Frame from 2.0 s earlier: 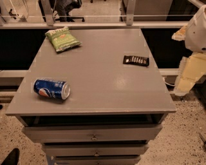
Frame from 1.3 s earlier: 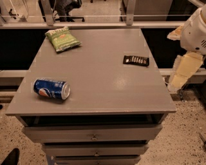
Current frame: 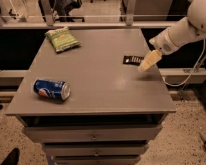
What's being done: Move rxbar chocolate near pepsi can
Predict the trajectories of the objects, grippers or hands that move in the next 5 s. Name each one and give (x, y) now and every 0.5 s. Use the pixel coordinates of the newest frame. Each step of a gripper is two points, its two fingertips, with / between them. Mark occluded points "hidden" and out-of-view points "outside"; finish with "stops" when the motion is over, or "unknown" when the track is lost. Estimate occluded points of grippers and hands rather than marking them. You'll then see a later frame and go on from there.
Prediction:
black rxbar chocolate bar: (136, 61) (136, 61) (136, 61) (136, 60) (135, 64) (126, 70) (109, 83) (103, 91) stops
robot gripper with yellowish fingers: (140, 70)/(150, 41) (137, 68)/(147, 47) (136, 65)/(143, 51) (136, 62)/(139, 56) (136, 64)/(137, 58) (127, 70)/(128, 63) (110, 78)/(111, 73) (96, 85)/(94, 82) (87, 89)/(85, 86) (90, 87)/(90, 80) (93, 92)/(95, 74)

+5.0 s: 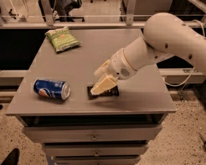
black rxbar chocolate bar: (103, 91) (103, 91) (103, 91) (103, 91) (103, 90) (104, 87) (106, 82) (94, 73) (87, 62) (86, 67) (88, 71)
robot gripper with yellowish fingers: (93, 92)/(95, 74) (98, 102)/(102, 66) (104, 105)/(107, 68) (104, 100)/(107, 72) (103, 94)/(106, 74) (103, 91)/(105, 74) (104, 86)/(105, 74) (92, 76)/(94, 65) (85, 65)/(86, 53) (84, 70)/(85, 58) (86, 75)/(86, 63)

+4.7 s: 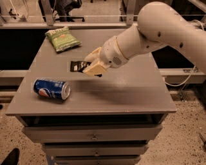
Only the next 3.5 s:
black rxbar chocolate bar: (86, 68) (89, 73) (90, 76) (91, 80) (91, 85) (92, 89) stops
robot gripper with yellowish fingers: (84, 72)/(85, 60) (87, 77)/(87, 65) (89, 81)/(89, 68) (89, 84)/(89, 72) (91, 91)/(91, 72) (98, 96)/(99, 64) (121, 87)/(120, 50) (138, 78)/(136, 42)

